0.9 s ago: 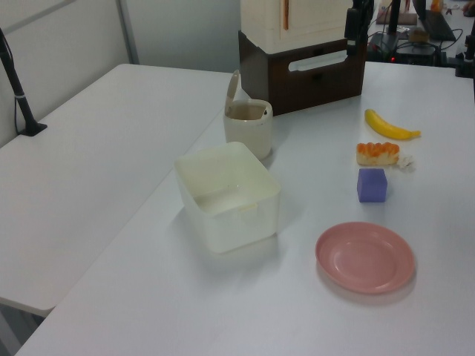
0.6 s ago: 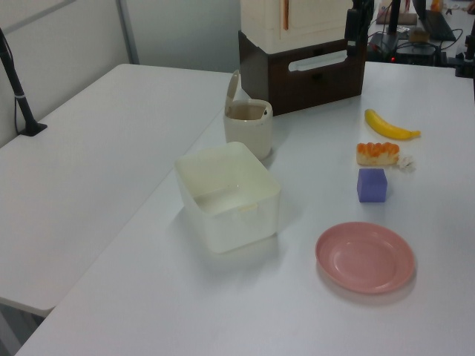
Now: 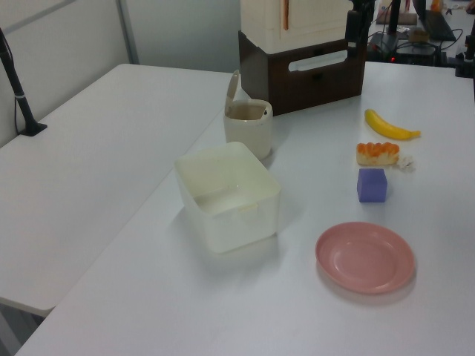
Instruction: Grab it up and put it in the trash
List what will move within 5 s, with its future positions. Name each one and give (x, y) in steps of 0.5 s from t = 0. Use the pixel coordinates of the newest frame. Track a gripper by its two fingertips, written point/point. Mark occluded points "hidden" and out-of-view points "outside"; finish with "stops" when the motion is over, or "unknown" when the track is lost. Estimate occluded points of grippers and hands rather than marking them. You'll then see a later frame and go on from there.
gripper: (362, 44)/(352, 56) (362, 46)/(353, 59) (363, 52)/(357, 66) (380, 67)/(378, 80) (396, 102)/(391, 115) (405, 124)/(401, 139) (407, 127)/(403, 144) (404, 134)/(400, 152) (403, 140)/(401, 160) (406, 146)/(408, 167) (407, 150)/(409, 168)

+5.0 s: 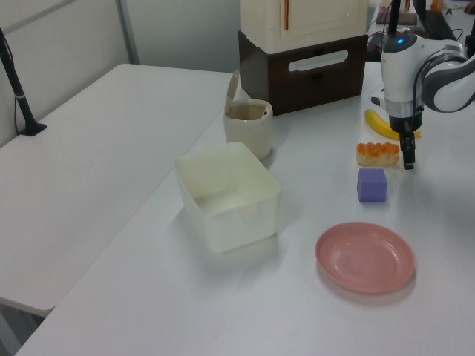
crumpled white paper ball: (405, 162) (401, 159) (377, 131) (331, 96) (283, 89) (260, 94) hidden hidden hidden hidden hidden
gripper: (407, 150)/(409, 168) (407, 159)/(407, 161) (384, 131)/(384, 133) (340, 94)/(339, 96) (286, 85)/(284, 86) (263, 102)/(261, 103) (264, 93)/(258, 95) (274, 85)/(248, 91) (290, 70)/(266, 81) (322, 57)/(304, 71) (343, 50)/(329, 65)

